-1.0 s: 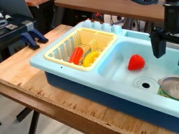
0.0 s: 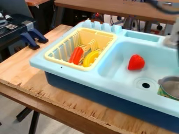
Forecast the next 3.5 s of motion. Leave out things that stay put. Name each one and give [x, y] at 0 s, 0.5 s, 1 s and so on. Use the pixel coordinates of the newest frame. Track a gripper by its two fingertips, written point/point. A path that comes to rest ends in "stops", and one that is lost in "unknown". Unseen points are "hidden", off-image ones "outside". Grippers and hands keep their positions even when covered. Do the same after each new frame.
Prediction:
green peas and carrots can: [172, 94] [172, 94] [172, 94] [172, 94] [172, 94] [171, 94] [145, 77] [136, 74]
black robot gripper: outside outside [164, 75]/[178, 87] [158, 78]/[177, 90] [153, 80]/[174, 93] [150, 80]/[173, 93] [123, 61]/[143, 74] [107, 54]/[127, 65]

